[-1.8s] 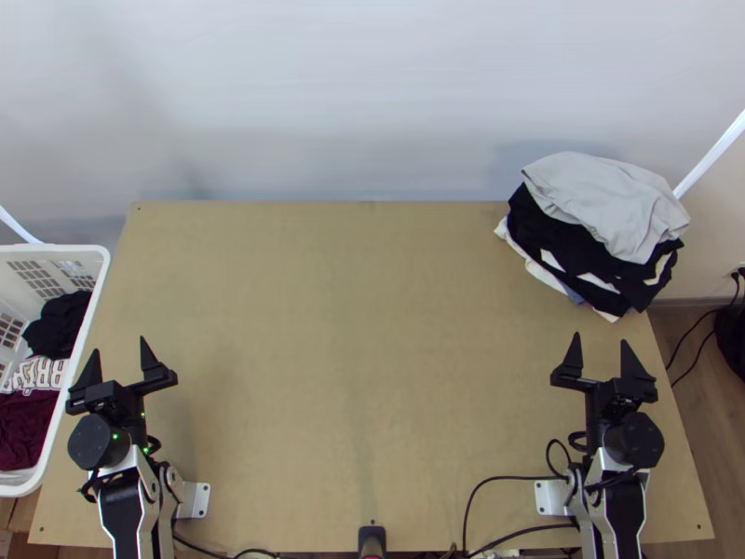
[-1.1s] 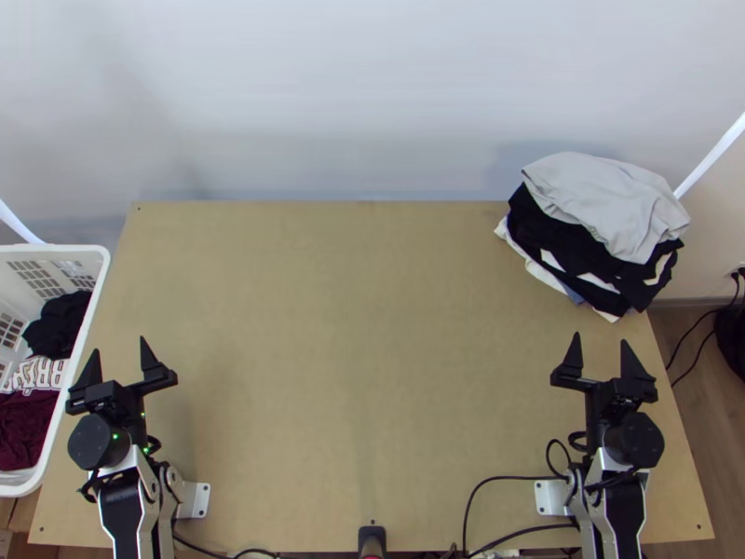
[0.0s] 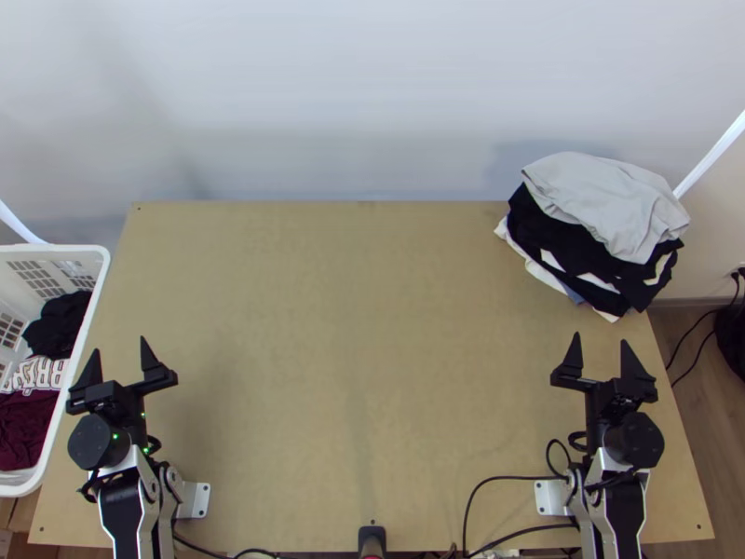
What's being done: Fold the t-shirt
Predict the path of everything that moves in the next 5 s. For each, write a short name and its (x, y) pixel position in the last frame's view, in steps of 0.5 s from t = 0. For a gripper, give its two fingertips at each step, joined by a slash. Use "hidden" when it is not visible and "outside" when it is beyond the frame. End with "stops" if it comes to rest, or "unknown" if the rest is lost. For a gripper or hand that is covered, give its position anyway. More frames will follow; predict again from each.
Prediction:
maroon t-shirt with white lettering: (21, 416) (21, 416) (21, 416) (21, 416) (21, 416) (21, 416) (20, 416) (18, 392) (11, 345) (55, 289) (209, 259)
robot's left gripper: (125, 340)/(125, 340) (89, 347)/(89, 347) outside outside (20, 319)/(20, 319) (46, 367)/(46, 367) (62, 381)/(62, 381) outside outside outside (176, 203)/(176, 203)

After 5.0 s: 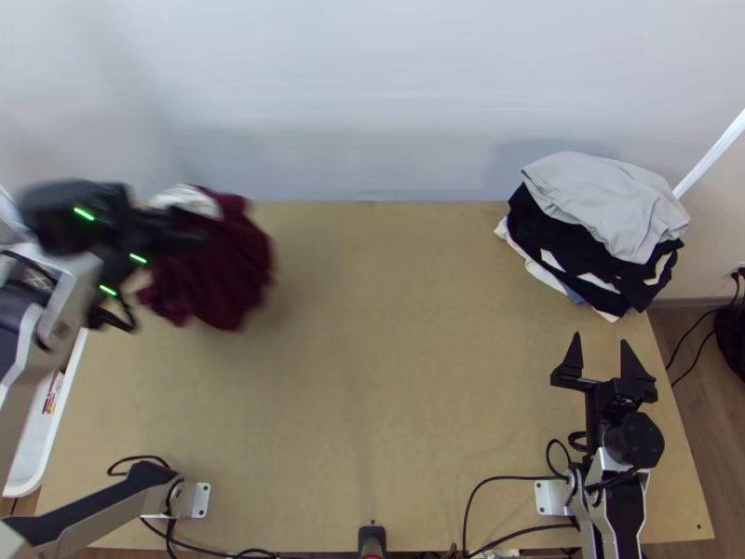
maroon t-shirt with white lettering: (209, 259) (315, 313) (357, 334) stops
robot's left gripper: (176, 203)/(176, 203) (345, 263)/(345, 263) (317, 247)/(317, 247) (225, 261)/(225, 261) (220, 298)/(220, 298) (213, 300)/(213, 300) (222, 279)/(222, 279) (214, 280)/(214, 280) (192, 279)/(192, 279) stops
robot's right gripper: (602, 335)/(602, 335) (602, 335)/(602, 335) (602, 335)/(602, 335) (602, 335)/(602, 335) (601, 335)/(601, 335) (557, 336)/(557, 336) (523, 325)/(523, 325) (412, 303)/(412, 303) (356, 323)/(356, 323) (361, 313)/(361, 313) (380, 302)/(380, 302)

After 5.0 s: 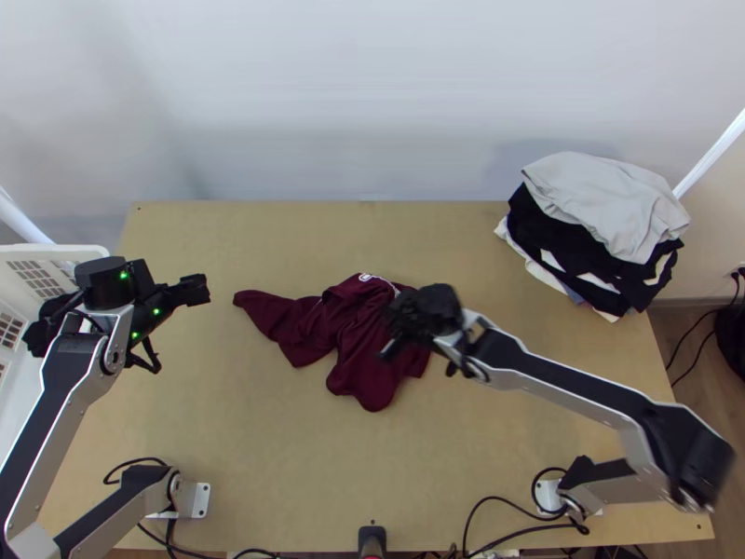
robot's left gripper: (189, 278)/(189, 278) (194, 277)/(194, 277) (194, 277)/(194, 277) (196, 279)/(196, 279) (199, 273)/(199, 273) (199, 276)/(199, 276) (197, 271)/(197, 271) (199, 270)/(199, 270) (201, 271)/(201, 271) (200, 271)/(200, 271) (253, 297)/(253, 297)
robot's right gripper: (380, 302)/(380, 302) (432, 298)/(432, 298) (472, 312)/(472, 312) (482, 301)/(482, 301) (460, 316)/(460, 316) (442, 336)/(442, 336) (431, 337)/(431, 337) (443, 328)/(443, 328) (437, 335)/(437, 335) (446, 342)/(446, 342) (482, 346)/(482, 346)

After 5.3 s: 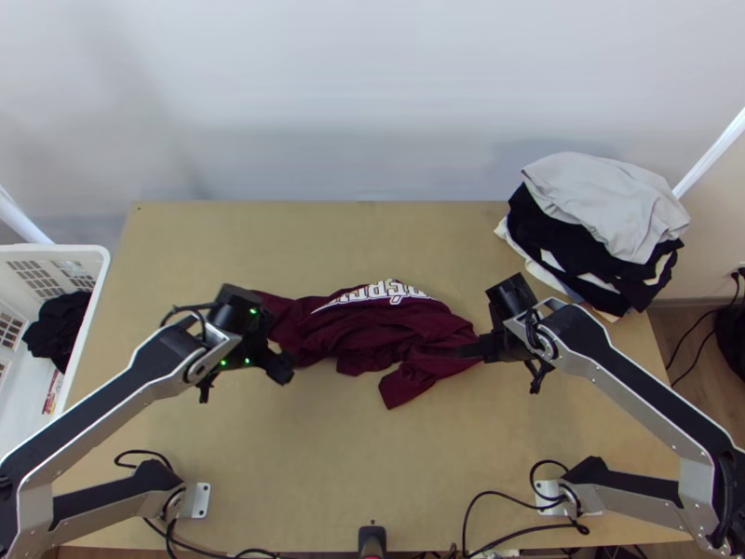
maroon t-shirt with white lettering: (370, 332) (371, 332) (367, 323) (363, 307) (369, 314) (372, 331) stops
robot's left gripper: (282, 347)/(282, 347) (296, 352)/(296, 352) (298, 302)/(298, 302) (233, 182)/(267, 191) (258, 312)/(296, 338) (255, 342)/(289, 372) (271, 357)/(271, 357) (259, 347)/(281, 366) (266, 354)/(266, 354) (260, 349)/(271, 359) (248, 340)/(282, 368)
robot's right gripper: (462, 350)/(506, 343) (462, 350)/(506, 343) (463, 346)/(507, 340) (461, 257)/(509, 255) (443, 330)/(488, 319) (456, 392)/(456, 392) (450, 369)/(450, 369) (436, 373)/(436, 373) (432, 365)/(432, 365) stops

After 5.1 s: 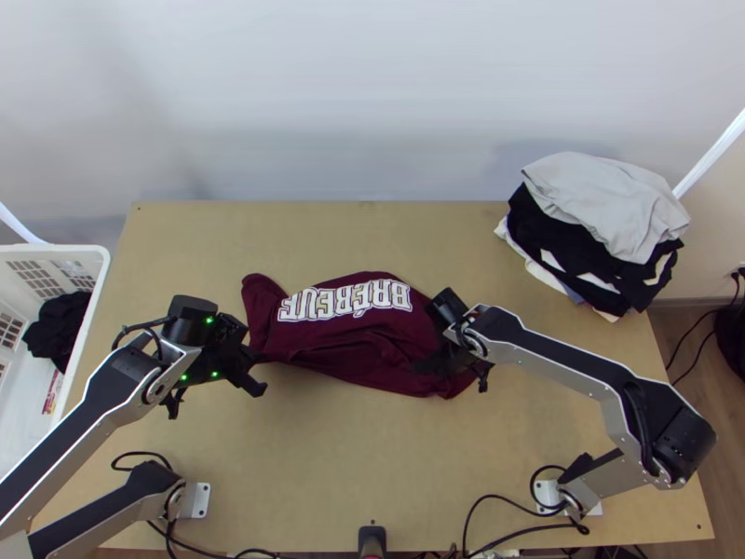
maroon t-shirt with white lettering: (372, 333) (366, 328) (357, 331) (349, 335) (347, 337) (352, 322) (356, 240) (365, 226) (377, 277) (379, 304) (381, 309)
robot's left gripper: (247, 341)/(281, 369) (256, 321)/(256, 321) (268, 283)/(268, 283) (352, 261)/(352, 261) (377, 291)/(377, 291) (378, 270)/(378, 270) (324, 135)/(352, 137) (272, 125)/(321, 125) (347, 308)/(382, 330) (369, 406)/(369, 406) (358, 240)/(358, 240)
robot's right gripper: (436, 366)/(436, 366) (434, 332)/(434, 332) (439, 337)/(439, 337) (429, 351)/(429, 351) (429, 352)/(429, 352) (435, 341)/(435, 341) (457, 233)/(457, 233) (473, 216)/(473, 216) (459, 247)/(509, 246) (470, 266)/(508, 264) (464, 282)/(512, 280)

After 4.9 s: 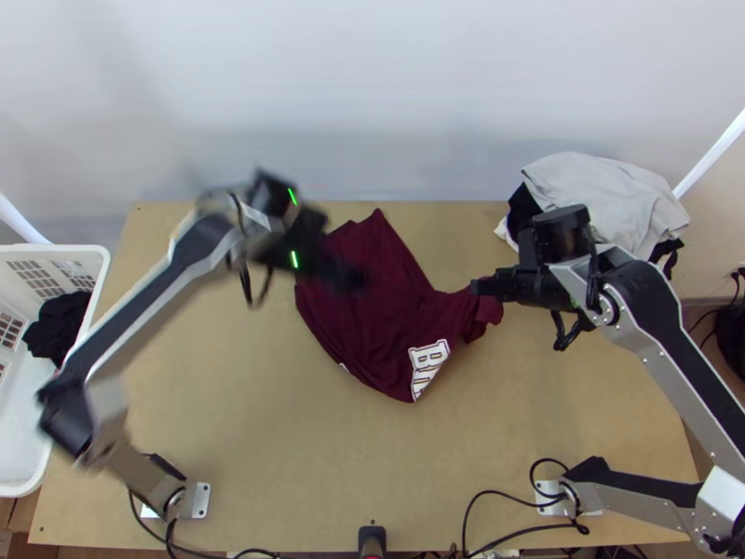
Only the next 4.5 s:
robot's left gripper: (366, 275)/(366, 275) (347, 233)/(347, 233) (353, 219)/(353, 219) (369, 231)/(369, 231) (371, 232)/(371, 232) (368, 219)/(368, 219) (375, 236)/(375, 236) (369, 240)/(369, 240) (367, 244)/(367, 244) (297, 160)/(338, 165)
robot's right gripper: (470, 279)/(507, 278) (463, 283)/(511, 281) (462, 284)/(498, 282) (457, 287)/(493, 285) (457, 288)/(493, 286) (452, 288)/(499, 285) (476, 285)/(476, 285) (452, 286)/(499, 284) (458, 286)/(494, 284) (499, 266)/(499, 266)

